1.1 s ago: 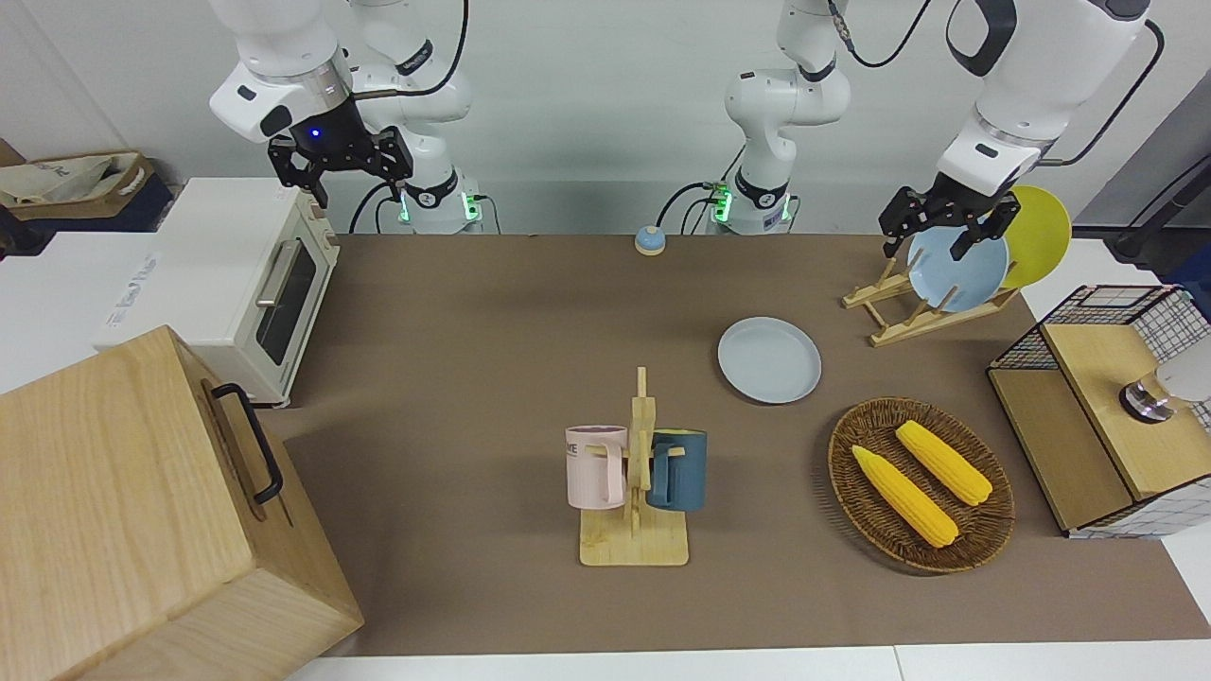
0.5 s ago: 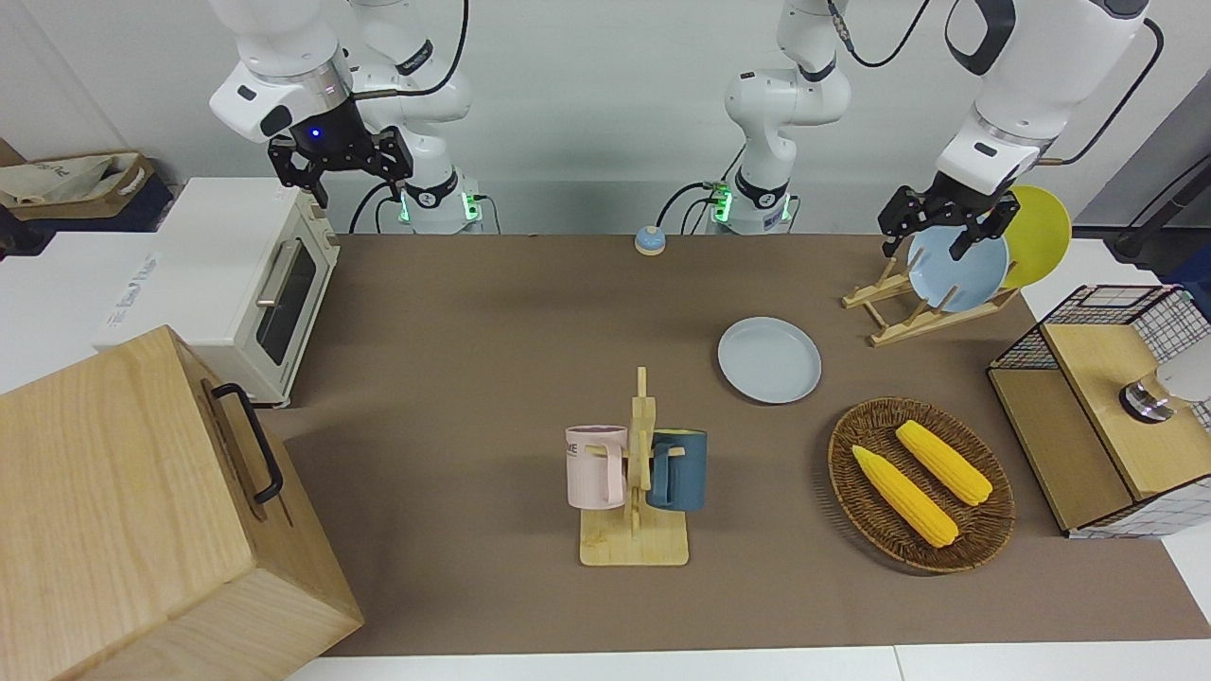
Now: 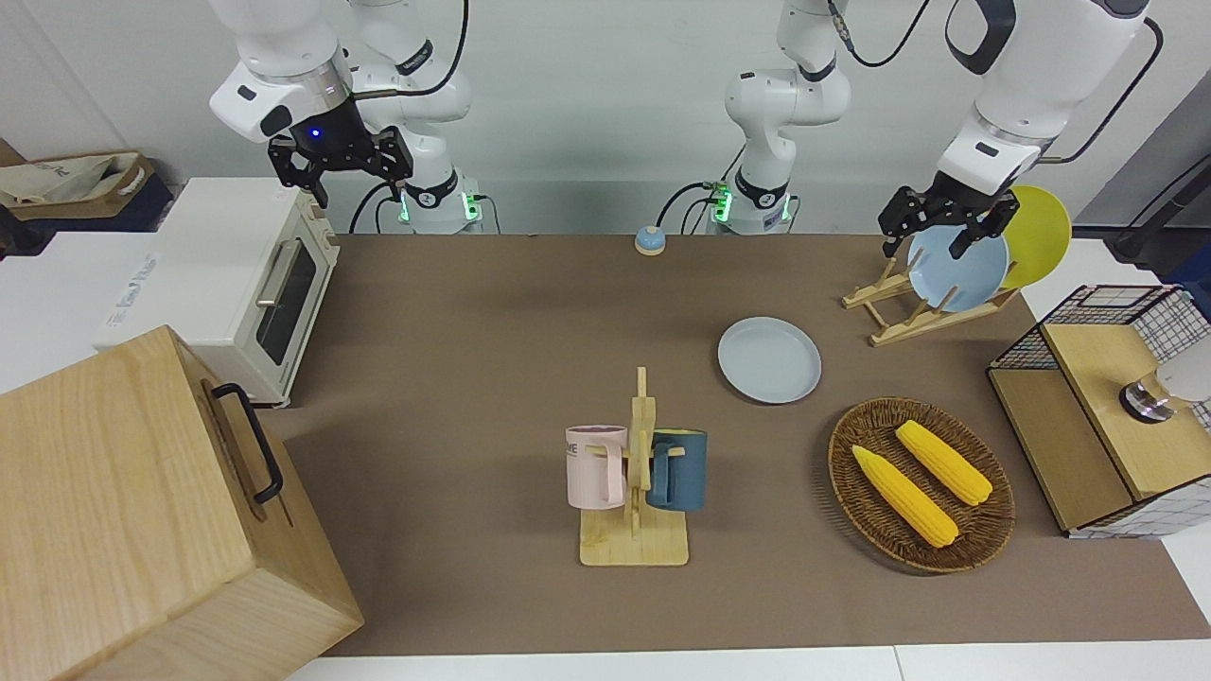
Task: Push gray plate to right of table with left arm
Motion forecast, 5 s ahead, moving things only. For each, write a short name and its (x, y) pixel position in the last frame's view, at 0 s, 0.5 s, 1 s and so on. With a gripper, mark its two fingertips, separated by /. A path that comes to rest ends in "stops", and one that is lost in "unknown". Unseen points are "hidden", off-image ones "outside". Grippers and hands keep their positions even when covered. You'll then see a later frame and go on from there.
gray plate: (768, 359) (768, 359) (768, 359) (768, 359) (768, 359) (768, 359) (768, 359) (769, 359) (771, 357) (752, 352) (685, 344)
right gripper: (889, 255)/(956, 257) (884, 255)/(948, 257) (867, 270)/(928, 272) (843, 300)/(901, 300) (814, 325)/(865, 327) (805, 334)/(855, 336) (795, 346)/(844, 346) (796, 350)/(834, 350) (808, 352)/(817, 352) (792, 352)/(801, 352) (725, 343)/(732, 343)

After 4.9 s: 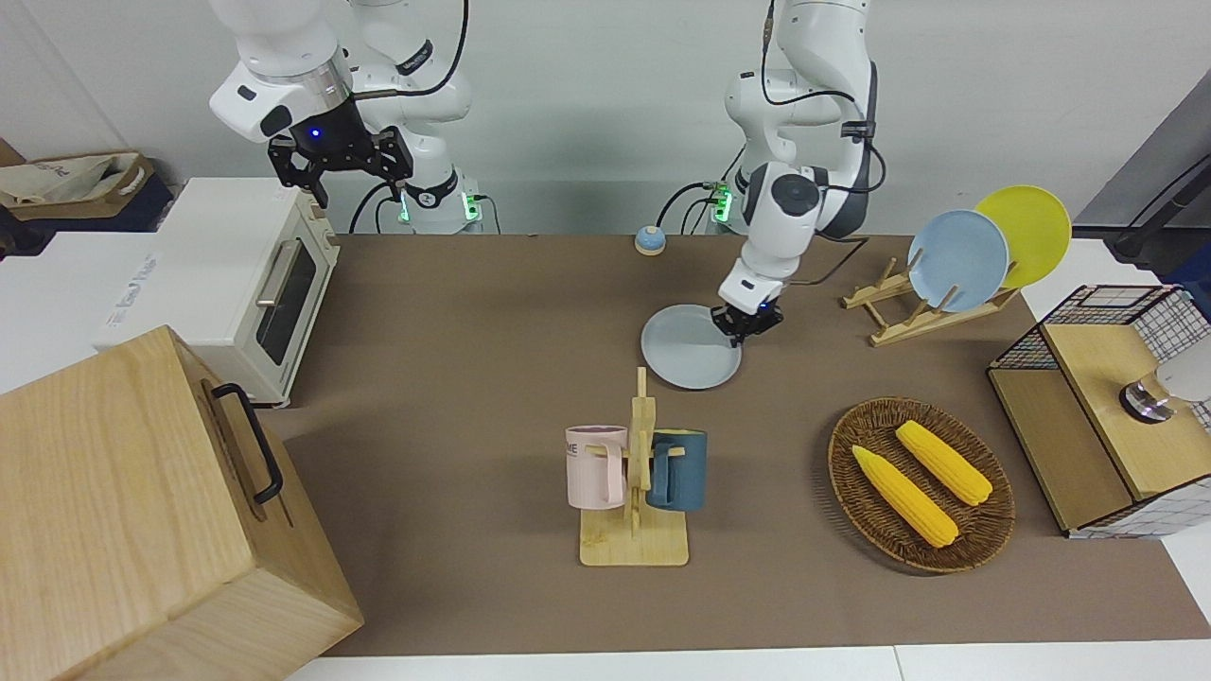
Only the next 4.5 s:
gray plate: (691, 346) (648, 334) (614, 329) (572, 330) (545, 335) (534, 337) stops
right gripper: (730, 344)/(738, 344) (688, 333)/(694, 333) (654, 327)/(660, 327) (613, 325)/(621, 325) (583, 329)/(596, 329) (567, 332)/(600, 329) (582, 329)/(630, 324) (632, 313)/(685, 310) (751, 275)/(811, 276) (817, 261)/(882, 263)

